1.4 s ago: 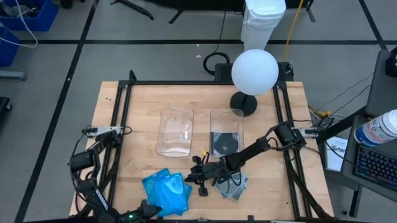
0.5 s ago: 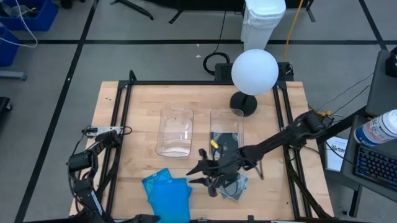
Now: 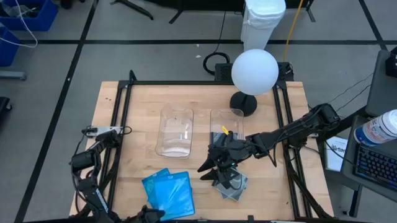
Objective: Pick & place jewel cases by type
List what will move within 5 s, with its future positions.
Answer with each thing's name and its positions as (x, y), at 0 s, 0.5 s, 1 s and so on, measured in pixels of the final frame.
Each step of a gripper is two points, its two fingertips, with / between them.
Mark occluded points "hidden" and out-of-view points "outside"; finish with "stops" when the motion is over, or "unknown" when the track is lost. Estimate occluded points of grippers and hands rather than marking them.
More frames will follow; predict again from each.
blue jewel case: (174, 196) (178, 188) (183, 181) (187, 175) (189, 174) (189, 173) (188, 168) (187, 163) (185, 159) (175, 136) (171, 116)
robot's left gripper: (166, 213)/(166, 212) (170, 205)/(170, 204) (176, 198)/(176, 197) (182, 192)/(182, 191) (185, 189)/(184, 189) (185, 191)/(183, 189) (164, 210)/(165, 210) (162, 191)/(161, 192) (149, 168)/(149, 168) (153, 156)/(153, 157) (151, 159)/(151, 160)
robot's right gripper: (198, 177)/(197, 170) (196, 163)/(197, 159) (196, 165)/(196, 161) (195, 162)/(194, 158) (195, 161)/(194, 158) (195, 160)/(195, 159) (196, 162)/(195, 161) (194, 153)/(194, 151) (195, 154)/(194, 153) (182, 122)/(182, 121) (175, 111)/(176, 110)

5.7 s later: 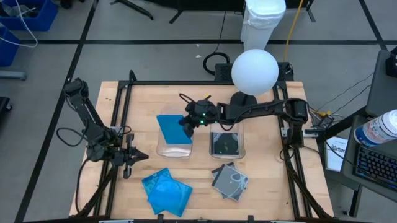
blue jewel case: (174, 129) (178, 128) (178, 131) (177, 134) (177, 136) (178, 137) stops
robot's left gripper: (149, 158)/(149, 158) (149, 158)/(149, 158) (149, 156)/(149, 157) (149, 156)/(149, 157) (149, 156)/(149, 157) (149, 156)/(149, 157) (149, 156)/(149, 157) (149, 156)/(149, 157) (149, 157)/(149, 157) (149, 156)/(149, 157) (147, 145)/(147, 146)
robot's right gripper: (178, 122)/(178, 121) (182, 119)/(183, 119) (182, 122)/(183, 121) (181, 126)/(181, 126) (183, 126)/(183, 126) (183, 129)/(184, 128) (182, 128)/(185, 124) (184, 129)/(187, 124) (189, 129)/(192, 123) (205, 132)/(205, 128) (223, 145)/(223, 145)

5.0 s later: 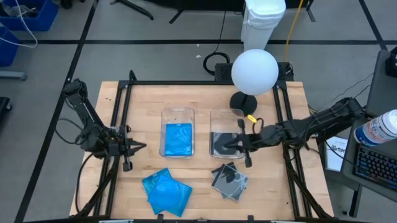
robot's left gripper: (147, 145)/(147, 146) (151, 146)/(151, 146) (151, 142)/(151, 142) (152, 145)/(152, 145) (156, 141)/(156, 141) (156, 141)/(156, 141) (156, 137)/(156, 138) (181, 167)/(181, 167) (200, 205)/(199, 205) (198, 199)/(197, 200) (206, 198)/(206, 199)
robot's right gripper: (223, 145)/(223, 145) (226, 137)/(226, 137) (230, 129)/(230, 129) (231, 134)/(231, 134) (241, 126)/(241, 126) (242, 130)/(242, 130) (242, 131)/(242, 131) (242, 131)/(242, 131) (244, 141)/(244, 141) (242, 175)/(242, 175) (247, 184)/(247, 184)

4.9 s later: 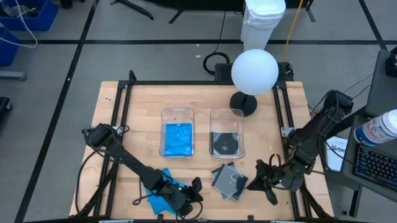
robot's left gripper: (204, 199)/(204, 200) (211, 195)/(210, 195) (212, 196)/(211, 197) (215, 196)/(213, 198) (217, 192)/(215, 193) (218, 190)/(215, 191) (217, 187)/(214, 188) (218, 186)/(216, 187) (219, 186)/(217, 187) (219, 186)/(217, 188) (218, 184)/(216, 185)
robot's right gripper: (247, 189)/(247, 189) (252, 172)/(253, 171) (252, 178)/(255, 174) (248, 175)/(251, 171) (246, 173)/(249, 169) (245, 173)/(248, 168) (245, 173)/(247, 169) (246, 178)/(249, 175) (245, 184)/(248, 181) (246, 182)/(247, 181) (246, 184)/(246, 184)

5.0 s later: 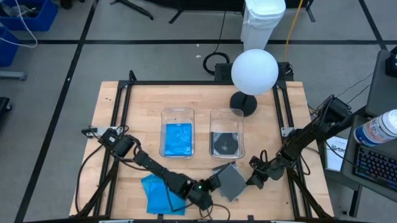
black jewel case: (230, 183) (228, 185) (226, 186) (223, 162) (229, 142) (228, 135) (224, 138) (220, 140) (218, 142) stops
black jewel case: (229, 178) (229, 178) (229, 178) (229, 178) (229, 178) (229, 178) (229, 178) (229, 179) (230, 183) stops
black jewel case: (225, 144) (225, 144) (225, 144) (225, 144) (225, 144) (225, 144) (223, 144) (219, 146) (215, 151) stops
clear plastic bin: (227, 133) (227, 133) (227, 133) (227, 133) (227, 133) (227, 133) (225, 134) (222, 136) (219, 141) stops
robot's left gripper: (218, 184)/(216, 185) (214, 185)/(212, 186) (193, 174)/(192, 177) (178, 164)/(177, 167) (176, 162)/(176, 165) (177, 163)/(176, 166) (176, 164)/(175, 167) (174, 166)/(173, 169) stops
robot's right gripper: (246, 184)/(246, 184) (248, 187)/(248, 186) (245, 190)/(245, 189) (242, 161)/(242, 159) (246, 134)/(246, 132) (241, 130)/(242, 129) (237, 129)/(237, 127) (231, 131)/(231, 130) (230, 134)/(230, 133) (233, 136)/(234, 132) (230, 134)/(231, 128)

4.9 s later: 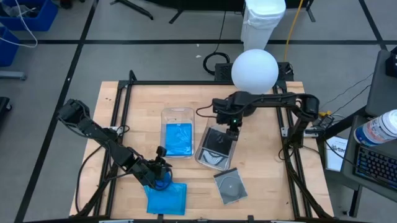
black jewel case: (218, 142) (218, 142) (218, 142) (218, 142) (219, 140) (219, 140) (220, 138) (222, 136) stops
robot's left gripper: (173, 167)/(172, 170) (173, 166)/(172, 169) (176, 164)/(176, 167) (183, 170)/(182, 174) (202, 179)/(201, 182) (208, 177)/(206, 180) (211, 168)/(210, 171) (212, 169)/(210, 172) (188, 185)/(186, 188) (164, 208)/(163, 211) outside
robot's right gripper: (232, 135)/(233, 130) (223, 136)/(223, 131) (217, 135)/(217, 134) (222, 118)/(222, 118) (223, 122)/(223, 122) (221, 131)/(221, 131) (222, 140)/(222, 140) (221, 143)/(221, 143) (222, 141)/(222, 141) (208, 186)/(208, 186) (194, 184)/(194, 184)

